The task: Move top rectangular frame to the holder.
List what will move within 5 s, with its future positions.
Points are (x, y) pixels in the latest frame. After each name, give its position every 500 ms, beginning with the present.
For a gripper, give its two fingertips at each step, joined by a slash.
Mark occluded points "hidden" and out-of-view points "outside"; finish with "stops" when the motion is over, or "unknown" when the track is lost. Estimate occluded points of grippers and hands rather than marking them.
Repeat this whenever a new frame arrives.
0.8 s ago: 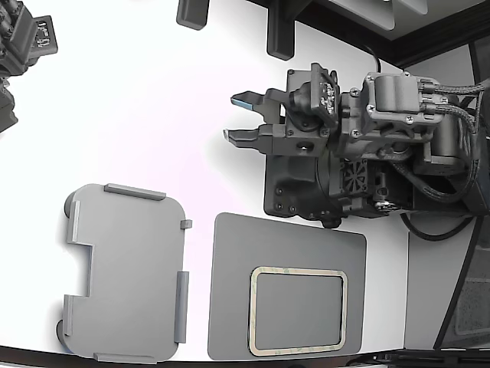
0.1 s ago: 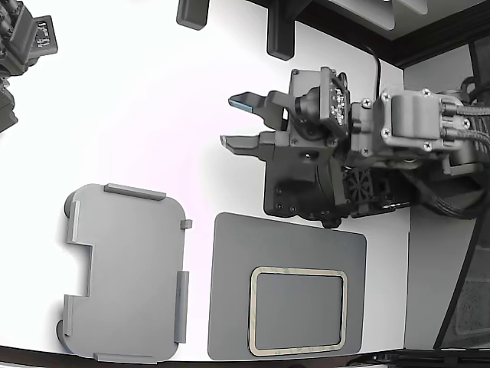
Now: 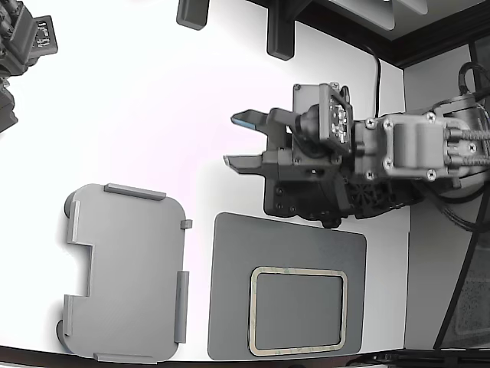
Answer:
rectangular frame with tape: (299, 312) (299, 312) (299, 312) (299, 312) (299, 312) (299, 312) (299, 312) (303, 321) (278, 357) (175, 301) (138, 282)
robot gripper: (231, 119)/(224, 159) (264, 211)/(261, 249) (287, 261)/(286, 295) (296, 268)/(295, 299) (296, 263)/(294, 290) (295, 262)/(293, 281) (294, 268)/(293, 275) (296, 278)/(295, 284) (280, 293)/(276, 300) (214, 254)/(211, 259) (185, 253)/(181, 258)

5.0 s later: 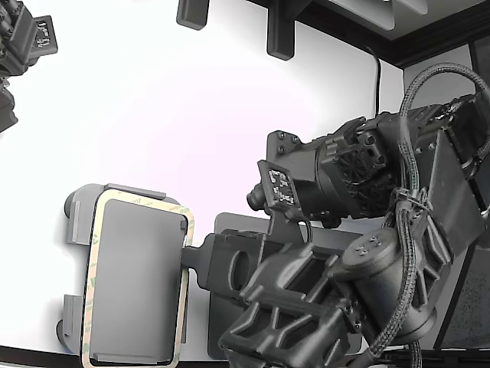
rectangular frame with tape: (138, 282) (127, 281) (129, 278) (131, 275) (132, 274) (131, 274) stops
robot gripper: (185, 253)/(181, 258) (174, 248)/(171, 252) (175, 246)/(172, 250) (176, 243)/(173, 248) (177, 242)/(174, 247) (175, 243)/(172, 248) (175, 243)/(172, 248) (175, 241)/(171, 248) (174, 240)/(170, 248) (180, 205)/(170, 215) (189, 147)/(169, 159)

